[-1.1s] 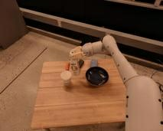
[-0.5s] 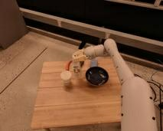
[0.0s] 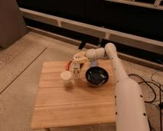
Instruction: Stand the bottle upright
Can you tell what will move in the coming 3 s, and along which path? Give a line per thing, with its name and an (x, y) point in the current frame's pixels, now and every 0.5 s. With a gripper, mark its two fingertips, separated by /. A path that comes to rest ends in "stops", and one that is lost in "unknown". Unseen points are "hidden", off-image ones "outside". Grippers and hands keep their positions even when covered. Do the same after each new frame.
clear labeled bottle with white cap: (76, 69) (75, 71) (75, 72) (76, 72) (76, 73) (76, 74) (76, 74)
robot's right gripper: (73, 60)/(73, 59) (72, 63)/(72, 62) (73, 63)/(73, 62) (73, 63)/(73, 62) (74, 65)/(72, 60) (76, 68)/(71, 56) (76, 68)/(71, 56)

